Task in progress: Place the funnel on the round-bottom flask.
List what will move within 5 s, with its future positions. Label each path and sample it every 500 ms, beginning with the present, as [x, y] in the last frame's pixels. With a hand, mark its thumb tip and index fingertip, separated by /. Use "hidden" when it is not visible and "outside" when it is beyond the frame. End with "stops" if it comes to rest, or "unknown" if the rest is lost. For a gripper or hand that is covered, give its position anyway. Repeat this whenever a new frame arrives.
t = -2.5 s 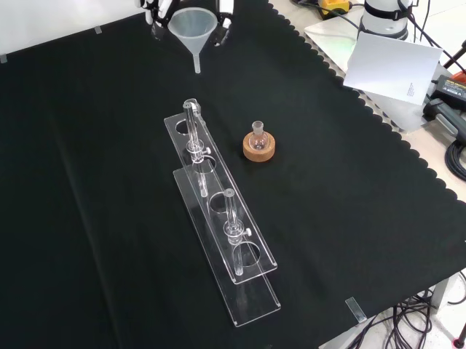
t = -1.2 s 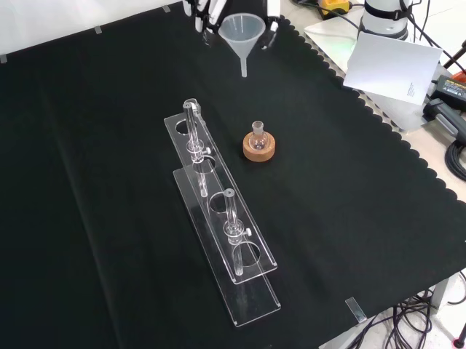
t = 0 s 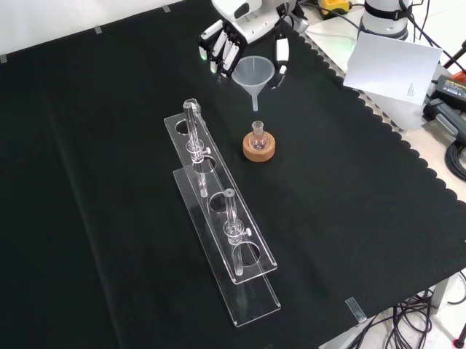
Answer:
translucent plastic funnel: [253, 76] [253, 81] [248, 81] [249, 83] [251, 85] [252, 87] [251, 88] [249, 88] [251, 92] [252, 97] [253, 103]
white five-fingered robot hand: [273, 87]/[224, 83] [272, 92]/[224, 87] [266, 92]/[218, 87] [268, 94]/[220, 89] [270, 96]/[222, 92] [272, 97]/[224, 94] [271, 98]/[222, 95] [267, 98]/[219, 95] [270, 101]/[222, 98] [271, 107]/[223, 103] [273, 112]/[225, 107]

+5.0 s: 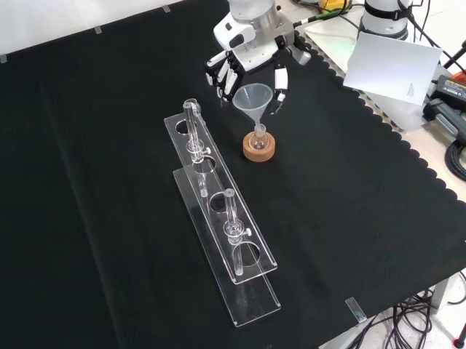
translucent plastic funnel: [253, 103] [255, 104] [255, 106] [257, 110] [259, 109] [262, 110] [262, 111] [264, 109] [264, 113] [269, 113] [270, 114]
white five-fingered robot hand: [273, 112]/[225, 107] [274, 114]/[227, 108] [273, 117]/[227, 110] [275, 120]/[228, 114] [278, 119]/[232, 113] [280, 120]/[233, 114] [280, 122]/[234, 116] [282, 119]/[235, 113] [283, 126]/[236, 119] [289, 124]/[240, 119] [292, 126]/[238, 121]

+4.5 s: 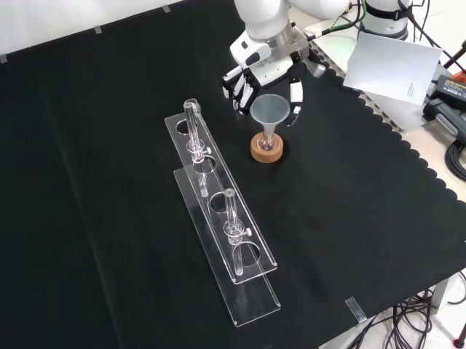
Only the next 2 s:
white five-fingered robot hand: [289, 124]/[240, 119] [292, 126]/[238, 121] [293, 125]/[231, 117] [294, 120]/[227, 110] [296, 115]/[224, 104]

